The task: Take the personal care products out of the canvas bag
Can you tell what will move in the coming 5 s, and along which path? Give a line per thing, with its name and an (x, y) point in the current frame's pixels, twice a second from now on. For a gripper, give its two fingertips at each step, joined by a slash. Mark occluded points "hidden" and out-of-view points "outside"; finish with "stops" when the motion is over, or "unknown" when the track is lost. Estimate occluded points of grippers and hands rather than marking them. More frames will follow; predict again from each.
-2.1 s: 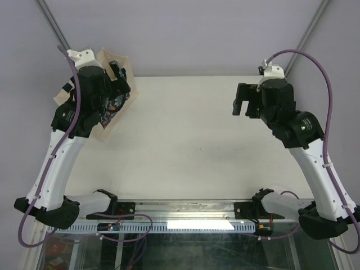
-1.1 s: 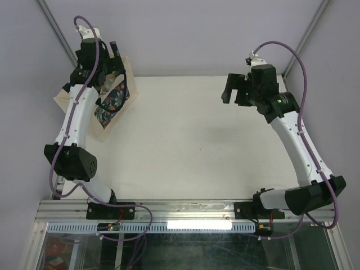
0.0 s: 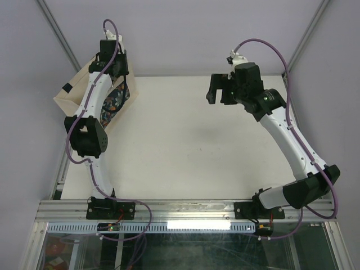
beige canvas bag: (97, 94) (97, 95) (98, 98) (106, 103) (123, 107) (140, 114) (151, 122) (152, 125) (152, 127) stops
clear square bottle with black cap: hidden hidden hidden hidden hidden hidden (178, 127) hidden (178, 134) stops
robot's left gripper: (121, 70)/(126, 70) (127, 72)/(128, 72) (132, 76)/(134, 76) (144, 87)/(145, 87) (156, 101)/(157, 101) (170, 120)/(171, 120) (177, 133)/(181, 134) (165, 126)/(171, 127) (156, 147)/(160, 146) (156, 155)/(160, 154) (159, 154)/(162, 154)
robot's right gripper: (207, 96)/(228, 95) (205, 97)/(226, 96) (202, 98)/(223, 96) (199, 100)/(219, 96) (194, 103)/(213, 100) (181, 111)/(199, 109) (176, 116)/(193, 115) (179, 135)/(194, 133) (182, 149)/(197, 143) (181, 130)/(197, 120) (164, 134)/(170, 123)

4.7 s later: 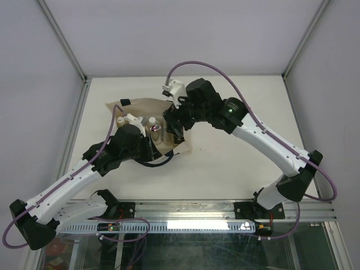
clear square bottle with black cap: (178, 134) (177, 135) (177, 136) hidden hidden (173, 132) (175, 128) (195, 112) (214, 102) (234, 117) (233, 116)
robot's left gripper: (158, 155)/(161, 155) (160, 152)/(163, 152) (160, 151)/(164, 151) (160, 150)/(164, 150) (159, 149)/(164, 149) (157, 148)/(161, 148) (156, 147)/(161, 147) (156, 147)/(161, 147) (156, 146)/(162, 146) (155, 142)/(163, 144) (150, 146)/(158, 147)
robot's right gripper: (167, 130)/(178, 116) (169, 136)/(175, 123) (174, 134)/(180, 118) (174, 136)/(177, 126) (173, 136)/(176, 128) (171, 132)/(176, 124) (170, 124)/(178, 119) (190, 99)/(199, 101) (214, 88)/(223, 92) (238, 112)/(249, 114) (228, 110)/(238, 111)

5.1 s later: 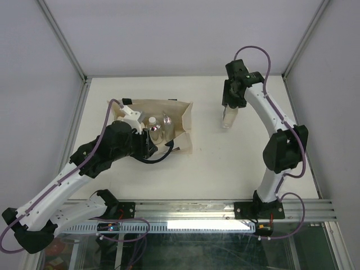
silvery squeeze tube: (168, 127) (168, 127) (168, 127) (168, 127) (168, 127) (168, 128) (168, 128) (167, 128) (167, 125) (177, 108) (204, 92)
robot's right gripper: (227, 106)/(237, 107) (228, 105)/(238, 106) (226, 101)/(243, 102) (220, 98)/(237, 99) (178, 107)/(192, 101) (164, 124)/(175, 117) (165, 125)/(173, 119) (167, 123)/(167, 122) (168, 119)/(168, 118) (178, 101)/(179, 101) (213, 85)/(213, 85)

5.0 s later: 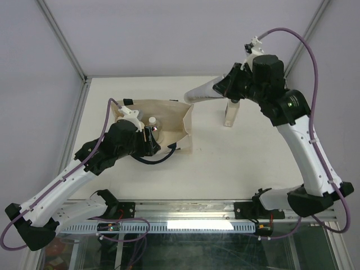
silvery squeeze tube: (206, 91) (229, 115) (232, 121) (230, 123) stops
robot's left gripper: (149, 147)/(159, 147) (148, 147)/(159, 147) (148, 146)/(159, 147) (147, 146)/(159, 146) (147, 144)/(159, 144) (140, 142)/(152, 142) (137, 153)/(149, 152) (137, 153)/(149, 152) (137, 153)/(149, 152) stops
robot's right gripper: (215, 86)/(216, 87) (233, 110)/(234, 110) (236, 114)/(237, 114) (234, 117)/(234, 117) (228, 114)/(238, 114) (224, 101)/(237, 102) (182, 101)/(194, 97) (147, 125)/(157, 117) (151, 132)/(163, 121) stops

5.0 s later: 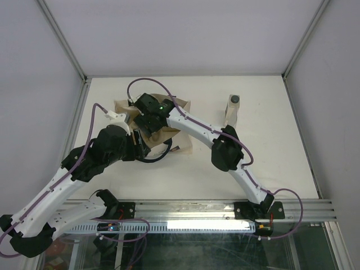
shiny silver bottle with white cap: (153, 130) (153, 130) (155, 123) (171, 110) (202, 93) (220, 122) (231, 141) (233, 141) stops
robot's left gripper: (137, 150)/(149, 149) (137, 150)/(150, 149) (137, 149)/(150, 148) (138, 149)/(151, 148) (141, 148)/(154, 147) (141, 146)/(154, 145) (140, 146)/(155, 145) (141, 145)/(156, 145) (141, 145)/(156, 144) (140, 145)/(155, 144) (132, 148)/(147, 147)
robot's right gripper: (150, 133)/(162, 124) (150, 133)/(162, 123) (152, 122)/(165, 114) (165, 104)/(180, 104) (200, 86)/(214, 91) (218, 117)/(234, 118) (227, 138)/(243, 138) (229, 138)/(245, 137) (228, 141)/(244, 139) (227, 135)/(247, 134) (216, 107)/(238, 103)

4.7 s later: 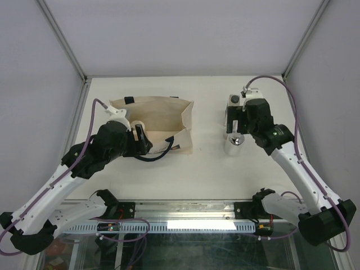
cream bottle with brown lettering: (138, 132) (138, 132) (138, 132) (138, 132) (139, 133) (139, 133) (140, 133) (146, 126) (163, 110) (190, 102) (218, 126)
robot's left gripper: (136, 145)/(151, 144) (131, 153)/(147, 150) (130, 155)/(145, 152) (130, 155)/(145, 152) (131, 155)/(146, 151) (130, 155)/(146, 151) (130, 154)/(146, 151) (131, 154)/(147, 151) (132, 153)/(148, 150) stops
robot's right gripper: (228, 124)/(249, 122) (179, 107)/(198, 97) (140, 126)/(154, 115) (137, 136)/(150, 124) (133, 136)/(146, 124) (133, 134)/(143, 125) (134, 134)/(144, 125) (141, 121)/(154, 115) (154, 101)/(166, 102) (193, 84)/(204, 87) (216, 122)/(229, 119)

